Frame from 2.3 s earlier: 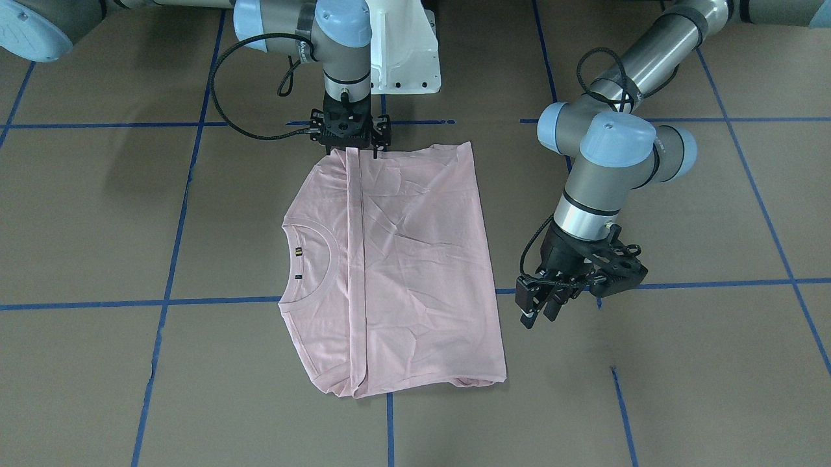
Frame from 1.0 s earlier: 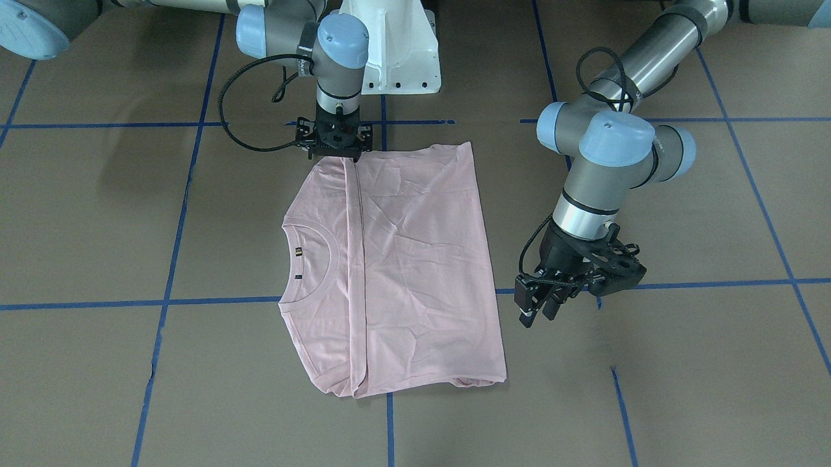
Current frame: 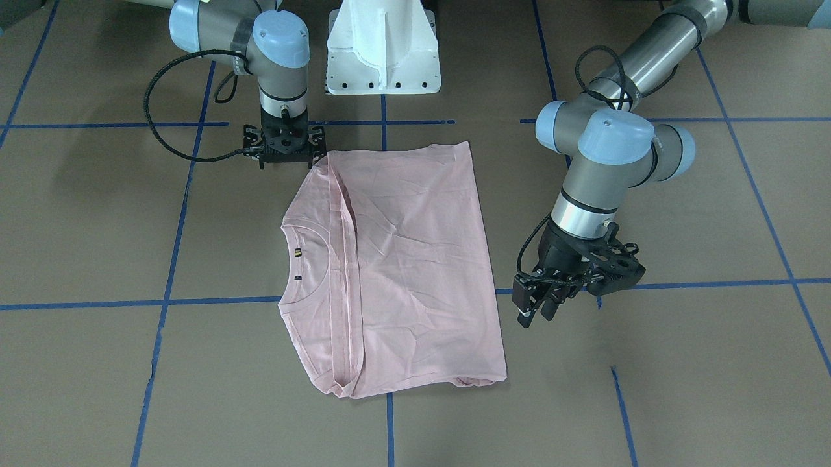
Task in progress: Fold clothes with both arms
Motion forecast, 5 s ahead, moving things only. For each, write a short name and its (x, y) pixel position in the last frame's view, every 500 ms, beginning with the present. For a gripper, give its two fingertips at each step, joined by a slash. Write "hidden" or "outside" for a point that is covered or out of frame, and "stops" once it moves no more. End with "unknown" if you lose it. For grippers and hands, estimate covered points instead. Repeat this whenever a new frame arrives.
robot's left gripper: (544, 321)/(522, 327) (545, 321)/(523, 327) (545, 321)/(523, 327) (543, 318)/(521, 324) (541, 316)/(519, 322) (537, 310)/(514, 315) stops
robot's right gripper: (310, 167)/(266, 167) (346, 188)/(301, 190) (353, 201)/(309, 203) (333, 208)/(289, 210) (316, 212)/(271, 215) (340, 210)/(294, 207) (356, 197)/(325, 186) (348, 192)/(322, 178) (345, 184)/(319, 169) (344, 178)/(320, 165) (336, 175)/(328, 171)

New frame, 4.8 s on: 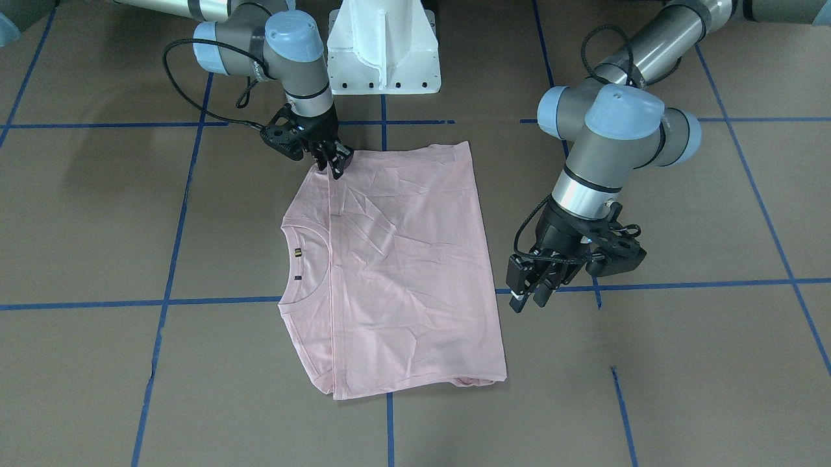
robot's left gripper: (536, 307)/(514, 312) (536, 307)/(514, 312) (536, 307)/(514, 312) (536, 307)/(514, 312) (536, 307)/(513, 312) (535, 306)/(513, 311) (510, 253)/(490, 259) (480, 178)/(462, 184) (472, 153)/(455, 161) (469, 147)/(452, 154) (466, 146)/(453, 152)
robot's right gripper: (339, 177)/(325, 169) (332, 173)/(332, 173) (335, 175)/(324, 169) (337, 178)/(314, 165) (333, 176)/(317, 167) (327, 172)/(326, 171) (324, 163)/(323, 162) stops

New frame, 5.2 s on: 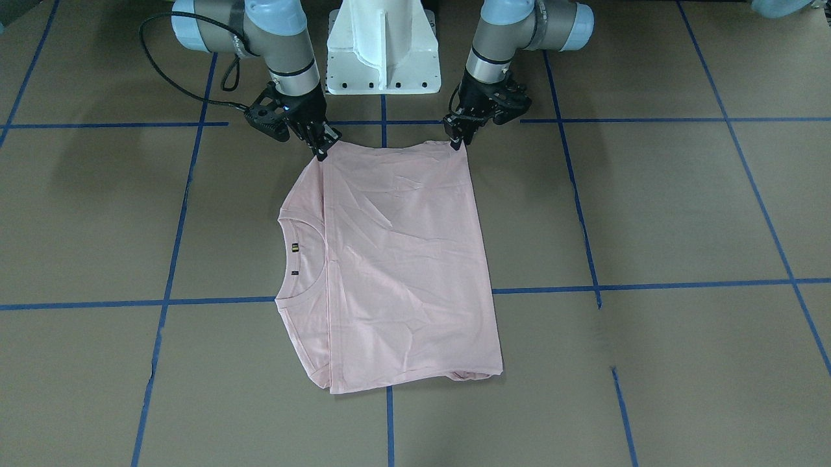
pink T-shirt: (392, 265) (391, 263) (386, 257) (380, 251) (375, 246) (376, 252) (375, 257) stops
robot's left gripper: (464, 146)/(453, 151) (453, 142)/(452, 142) (453, 89)/(452, 89) (457, 124)/(457, 124) (466, 207)/(465, 207) (463, 246)/(463, 246) (494, 307)/(477, 313) (540, 298)/(497, 307) (685, 291)/(632, 284) outside outside
robot's right gripper: (323, 158)/(322, 158) (323, 157)/(322, 157) (315, 106)/(314, 106) (303, 145)/(302, 144) (301, 203)/(300, 202) (311, 251)/(310, 250) (309, 340)/(295, 329) (256, 372)/(219, 346) (68, 367)/(15, 359) outside outside

